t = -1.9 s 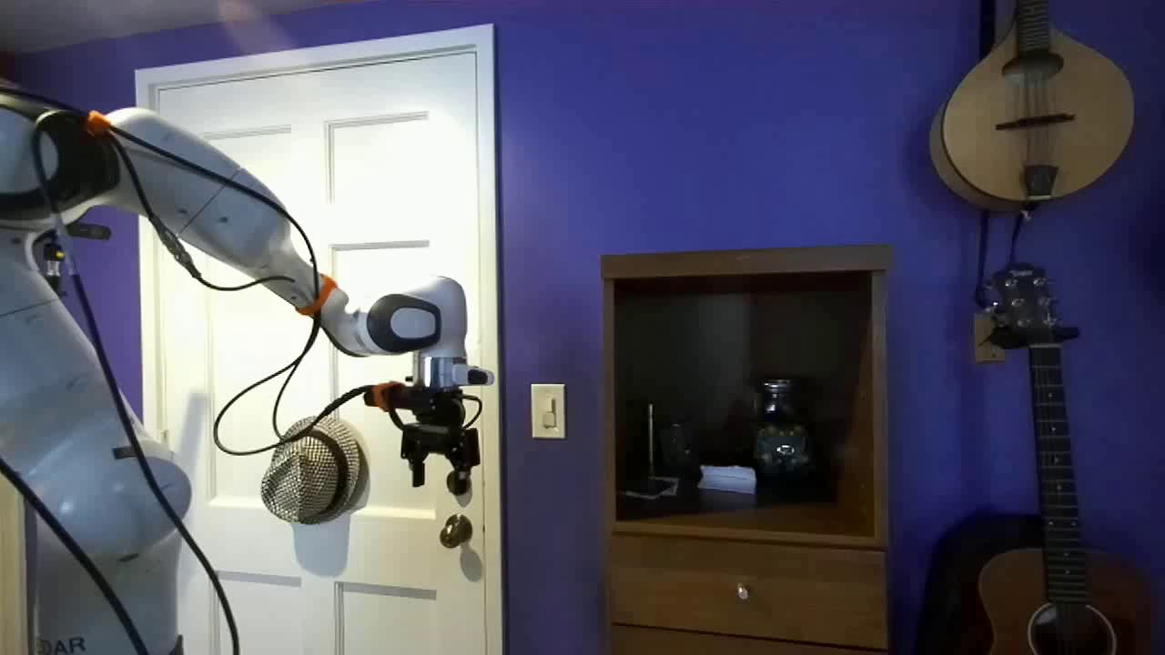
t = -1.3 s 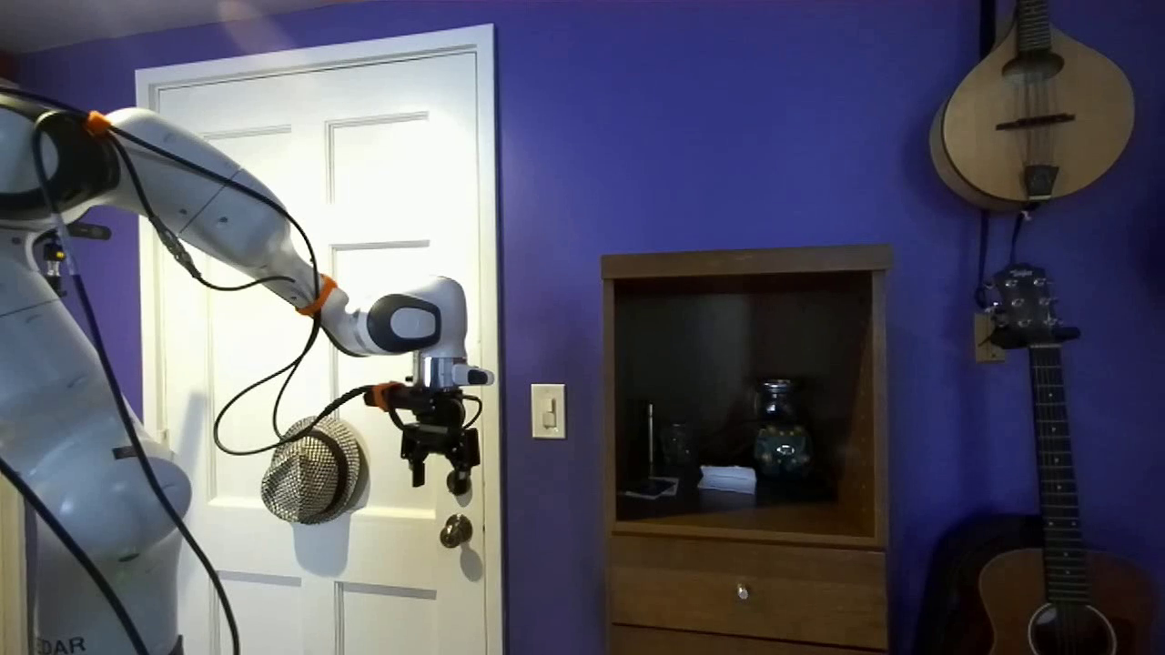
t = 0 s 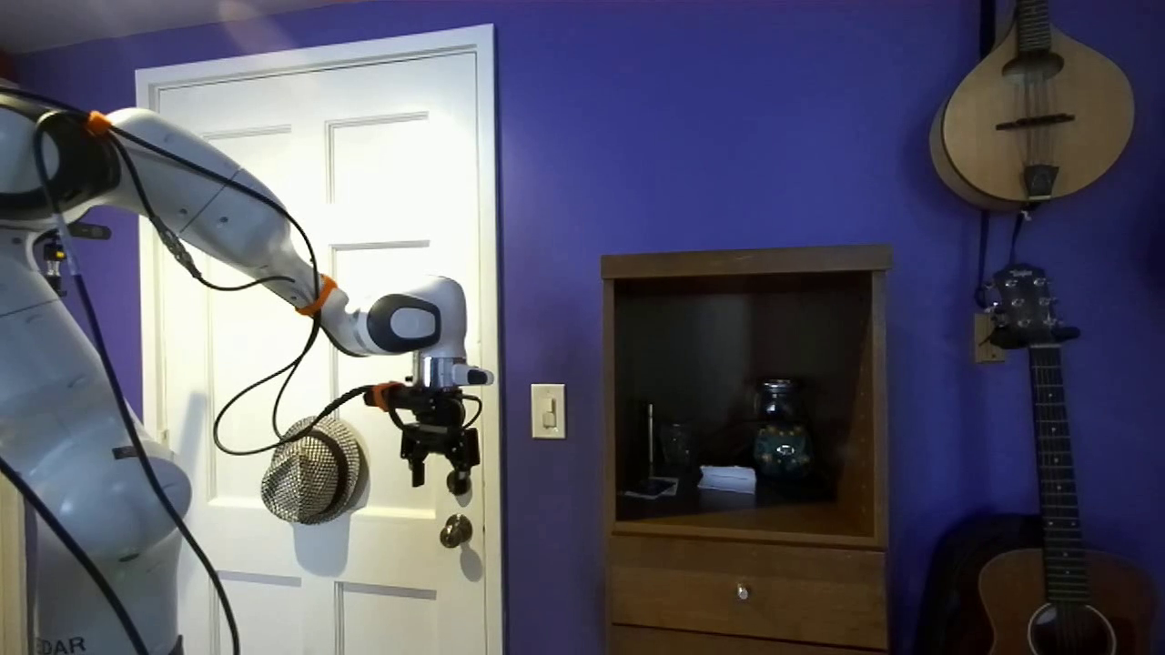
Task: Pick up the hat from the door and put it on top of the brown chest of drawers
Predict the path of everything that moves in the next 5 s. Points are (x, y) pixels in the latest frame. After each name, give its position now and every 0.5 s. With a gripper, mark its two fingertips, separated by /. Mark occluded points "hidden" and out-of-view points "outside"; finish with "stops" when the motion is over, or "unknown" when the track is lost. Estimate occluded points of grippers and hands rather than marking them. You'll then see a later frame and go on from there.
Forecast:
gripper: (461, 492)/(422, 486) (460, 459)/(420, 459) (461, 447)/(421, 449) (460, 447)/(420, 449) (435, 445)/(397, 447) (391, 441)/(355, 440) (391, 441)/(356, 440) (382, 442)/(348, 440) (350, 437)/(320, 430) (335, 435)/(304, 428) (329, 436)/(297, 429)

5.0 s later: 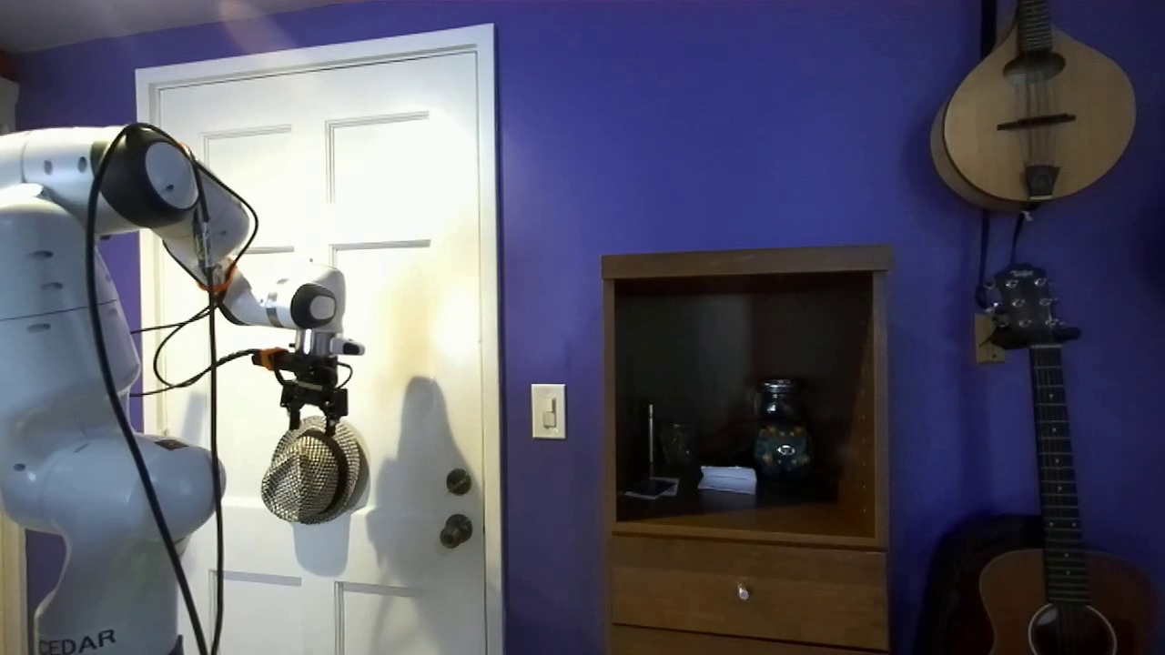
black and white checkered hat: (315, 469) (315, 469) (315, 469) (315, 469) (315, 469) (314, 469) (314, 469) (310, 469) (307, 464) (309, 455) (312, 445)
gripper: (329, 436)/(297, 429) (318, 437)/(284, 430) (322, 435)/(288, 428) (322, 436)/(288, 429) (319, 448)/(285, 440) (318, 451)/(284, 445) (313, 456)/(287, 452) (306, 455)/(299, 454) (303, 446)/(302, 446) (303, 436)/(302, 436) (304, 424)/(303, 424)

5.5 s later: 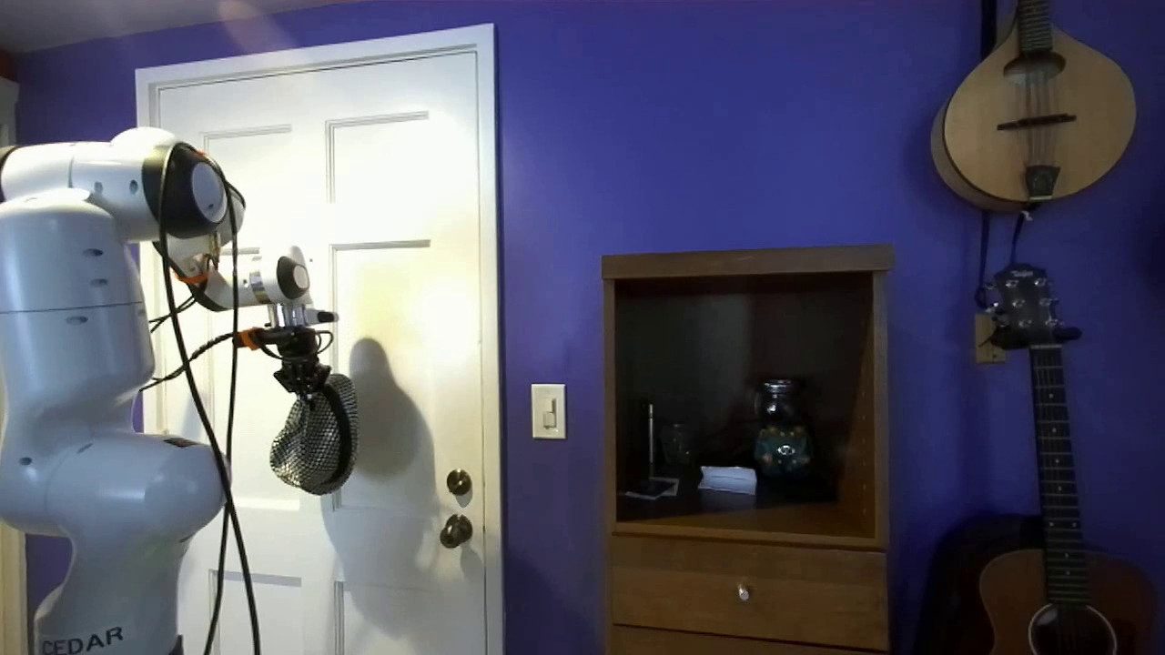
black and white checkered hat: (315, 435) (327, 431) (338, 427) (359, 418) (404, 391) (414, 388) (432, 383) (501, 336) (528, 314) (550, 289) (574, 256)
gripper: (311, 409)/(309, 410) (308, 405)/(307, 405) (308, 406)/(307, 406) (348, 392)/(347, 392) (391, 364)/(389, 365) (398, 362)/(397, 362) (409, 360)/(408, 360) (479, 315)/(479, 315) (509, 292)/(508, 292) (525, 274)/(524, 274) (554, 247)/(554, 246)

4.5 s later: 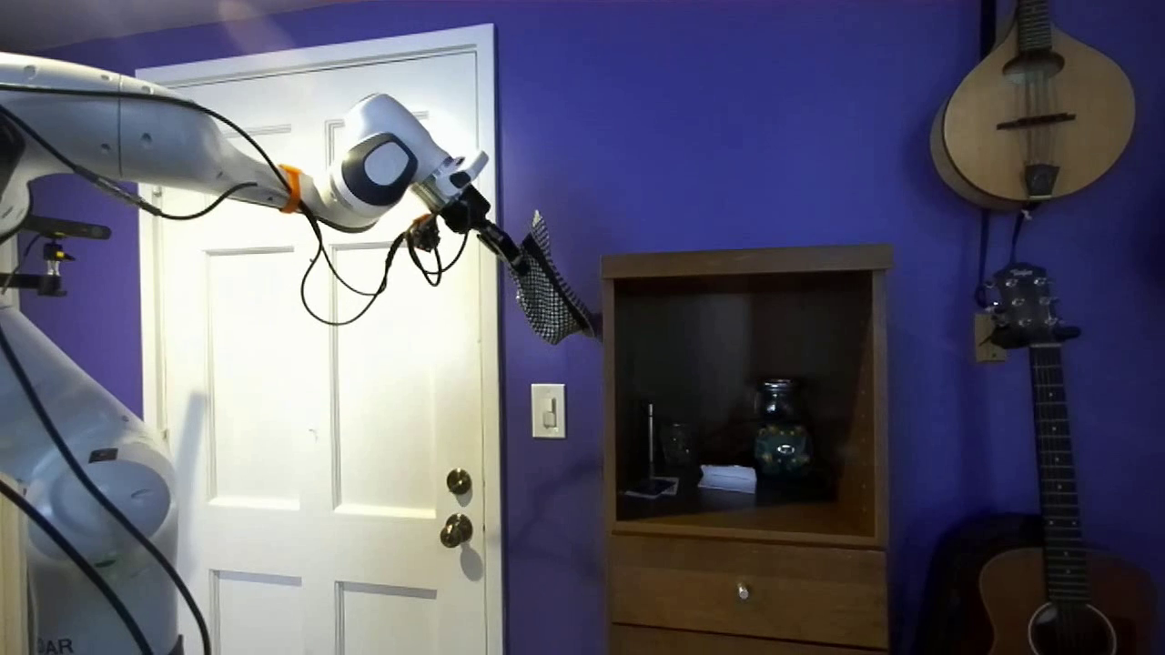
black and white checkered hat: (552, 287) (575, 253) (590, 240) (599, 236) (623, 230) (677, 217) (697, 221) stops
gripper: (527, 272)/(526, 272) (555, 245)/(555, 244) (573, 228)/(573, 227) (579, 229)/(579, 228) (618, 226)/(619, 225) (644, 214)/(644, 212) (659, 223)/(660, 221) (641, 216)/(649, 189) (607, 209)/(619, 170) (578, 209)/(583, 182) (546, 209)/(547, 198)

